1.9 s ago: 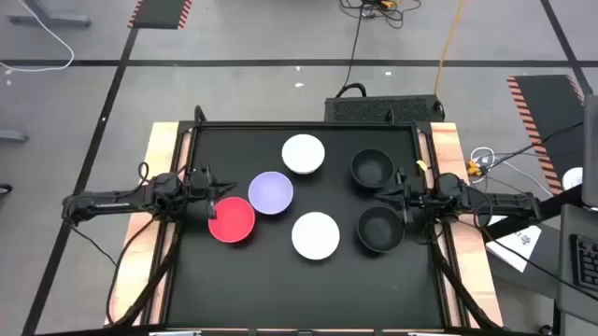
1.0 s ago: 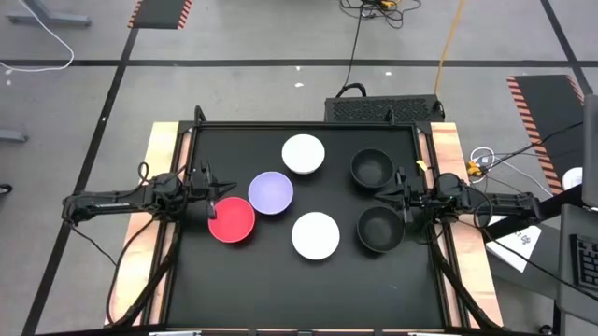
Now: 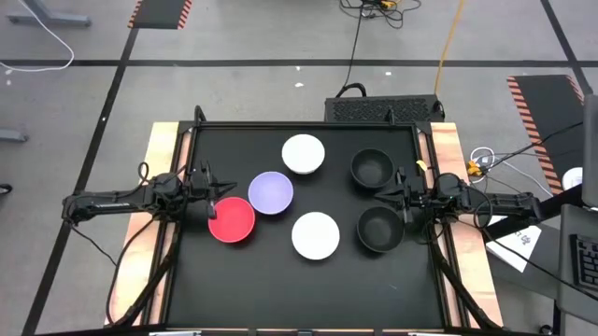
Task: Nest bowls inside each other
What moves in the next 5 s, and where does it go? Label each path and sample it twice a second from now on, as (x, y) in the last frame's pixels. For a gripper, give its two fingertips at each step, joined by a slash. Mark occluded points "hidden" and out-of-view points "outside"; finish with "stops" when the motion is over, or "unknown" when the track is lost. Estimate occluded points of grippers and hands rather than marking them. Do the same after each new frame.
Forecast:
right gripper: (374, 195)/(374, 197) (374, 195)/(374, 197) (374, 195)/(374, 197) (374, 195)/(374, 197) (374, 194)/(374, 196) (376, 189)/(376, 191) (376, 179)/(376, 181) (376, 164)/(375, 166) (380, 148)/(379, 150) (387, 139)/(386, 141) (380, 145)/(380, 147)

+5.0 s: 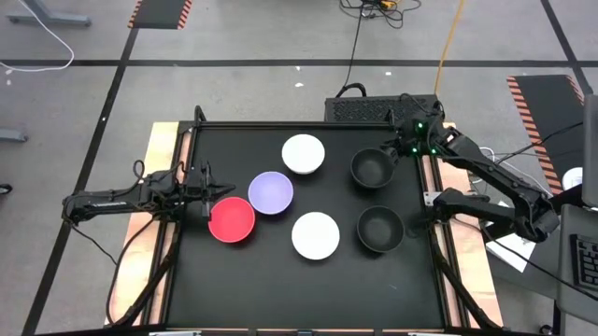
black bowl: (372, 169) (372, 169) (372, 169) (372, 169) (372, 169) (372, 169) (364, 163) (361, 150) (367, 162) (356, 177) (350, 197)
right gripper: (380, 145)/(380, 147) (386, 146)/(389, 153) (387, 148)/(386, 156) (388, 150)/(382, 159) (387, 154)/(379, 162) (385, 156)/(379, 161) (377, 152)/(374, 155) (378, 143)/(377, 146) (383, 141)/(383, 144) (371, 157)/(371, 160) (360, 174)/(360, 177)

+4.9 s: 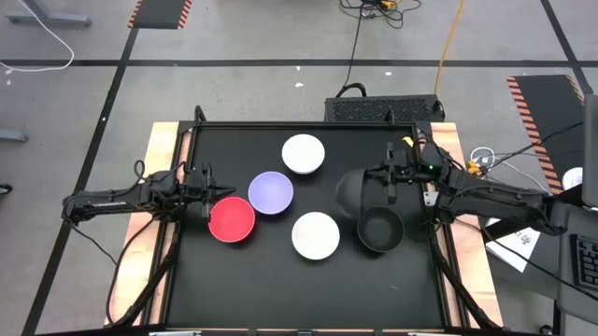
black bowl: (351, 194) (343, 209) (336, 218) (328, 217) (320, 217) (319, 220) (318, 220) (315, 226) (315, 230) stops
right gripper: (363, 172)/(363, 175) (350, 185)/(351, 187) (341, 192)/(342, 195) (333, 191)/(334, 194) (326, 192)/(326, 195) (330, 198)/(328, 201) (333, 201)/(330, 204) (327, 209)/(325, 213) (322, 215)/(320, 219) (321, 219)/(320, 223) (321, 220)/(320, 225)

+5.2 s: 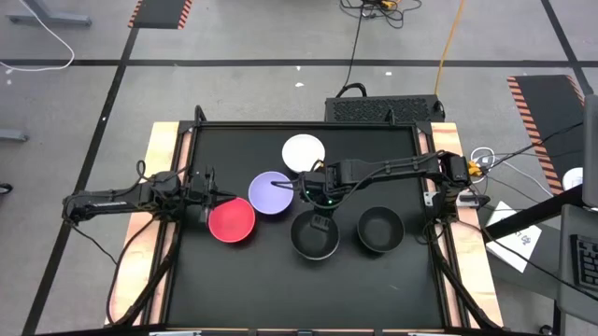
right gripper: (321, 220)/(320, 225) (322, 220)/(320, 225) (321, 221)/(320, 226) (321, 222)/(320, 227) (322, 222)/(319, 228) (322, 221)/(319, 229) (323, 220)/(319, 230) (326, 216)/(321, 227) (328, 212)/(322, 223) (329, 208)/(324, 221) (326, 201)/(326, 211)

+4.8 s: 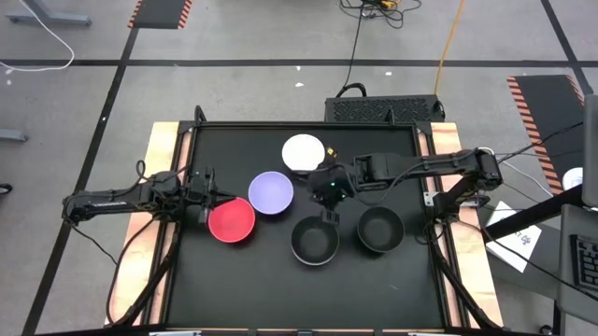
left gripper: (237, 197)/(237, 195) (237, 197)/(237, 195) (237, 196)/(237, 194) (237, 196)/(237, 194) (237, 195)/(237, 194) (235, 185)/(235, 183) (236, 176)/(235, 173) (235, 179)/(233, 174) (237, 189)/(233, 177) (229, 200)/(224, 186) (226, 206)/(220, 193)
right gripper: (327, 207)/(326, 220) (325, 192)/(326, 198) (355, 184)/(355, 187) (367, 189)/(367, 191) (367, 195)/(367, 197) (366, 199)/(366, 201) stops

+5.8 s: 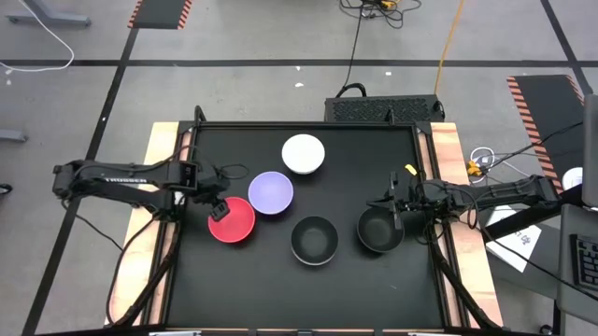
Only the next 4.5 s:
red bowl: (232, 219) (232, 219) (232, 220) (233, 220) (237, 218) (242, 217) (247, 213) (253, 213) (260, 218) (279, 215)
left gripper: (224, 214)/(216, 201) (225, 217)/(217, 203) (224, 216)/(218, 207) (225, 211)/(222, 207) (230, 202)/(228, 199) (236, 197)/(235, 195) (239, 193)/(238, 190) (245, 192)/(245, 189) (254, 195)/(253, 192) (277, 191)/(276, 188)

